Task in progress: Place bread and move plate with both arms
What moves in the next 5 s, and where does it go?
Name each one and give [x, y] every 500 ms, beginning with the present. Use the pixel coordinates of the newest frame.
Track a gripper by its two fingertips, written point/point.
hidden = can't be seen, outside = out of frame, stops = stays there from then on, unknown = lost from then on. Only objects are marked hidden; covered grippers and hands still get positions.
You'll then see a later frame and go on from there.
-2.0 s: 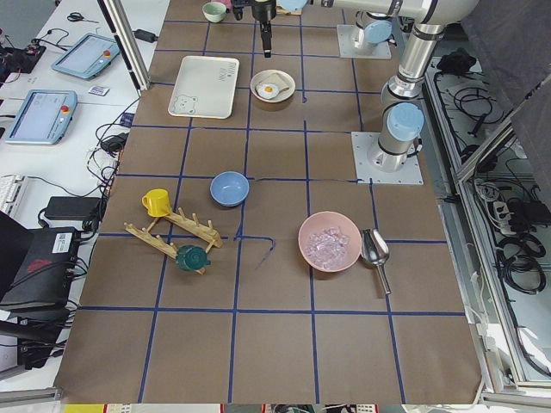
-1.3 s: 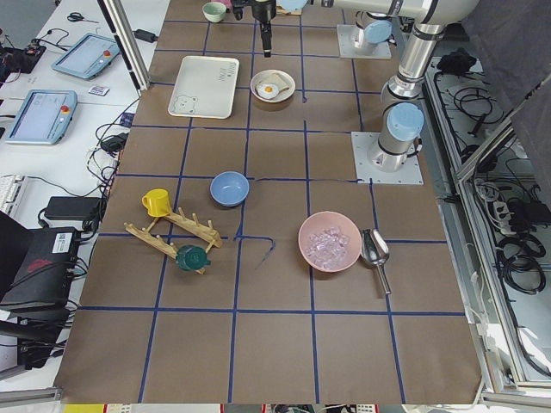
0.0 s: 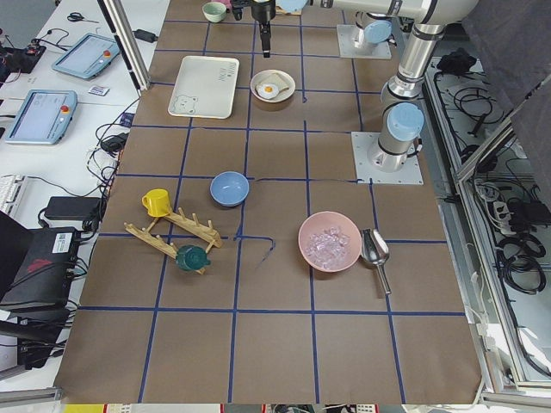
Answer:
robot's right gripper: outside outside outside outside outside outside [273, 2]/outside [273, 5]/outside [277, 4]/[277, 1] outside outside

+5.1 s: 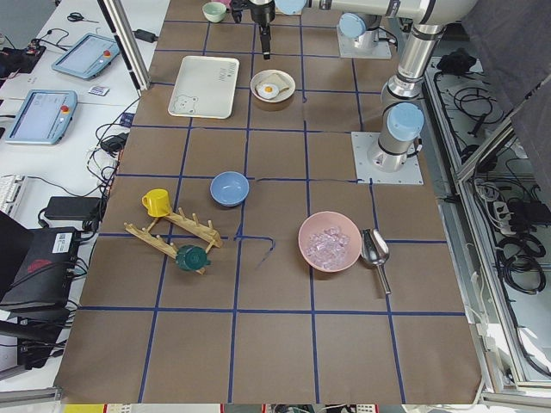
robot's left gripper: [267, 60]/[265, 43] [267, 60]/[265, 43] [267, 60]/[265, 43] [267, 61]/[266, 44] [268, 62]/[266, 45] [267, 63]/[265, 46] [266, 64]/[265, 47] [266, 66]/[264, 49] [268, 86]/[265, 69] [276, 102]/[270, 86] [282, 104]/[276, 90]
robot's right gripper: outside outside [259, 6]/[259, 5] [268, 44]/[268, 44] [271, 71]/[271, 70] [274, 77]/[274, 76] [274, 77]/[274, 76] [259, 60]/[261, 50] [243, 6]/outside outside outside

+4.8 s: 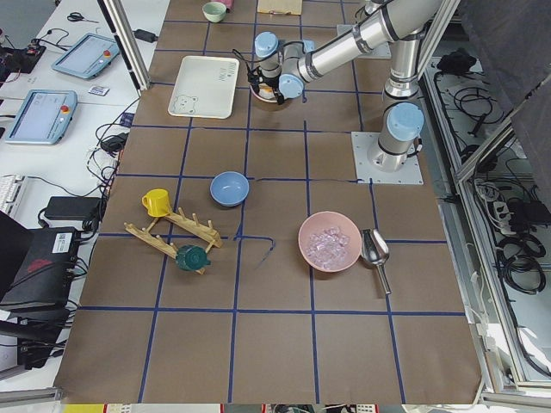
bread slice with brown crust: [271, 83] [271, 83] [270, 81] [263, 76] [257, 71] [239, 74] [220, 78] [208, 81] stops
round cream plate: [273, 86] [273, 86] [271, 85] [265, 80] [259, 74] [240, 78] [220, 82] [207, 84] stops
fried egg: [268, 89] [268, 89] [266, 88] [260, 83] [254, 79] [236, 82] [217, 87] [203, 89] stops
robot's left gripper: [280, 103]/[274, 89] [283, 104]/[278, 92] [283, 103]/[280, 97] [280, 100]/[280, 99] [270, 89]/[269, 88] [241, 88]/[241, 88] [219, 94]/[218, 94] [220, 99]/[215, 90] [238, 82]/[231, 65] [266, 65]/[264, 47] [267, 59]/[267, 43]

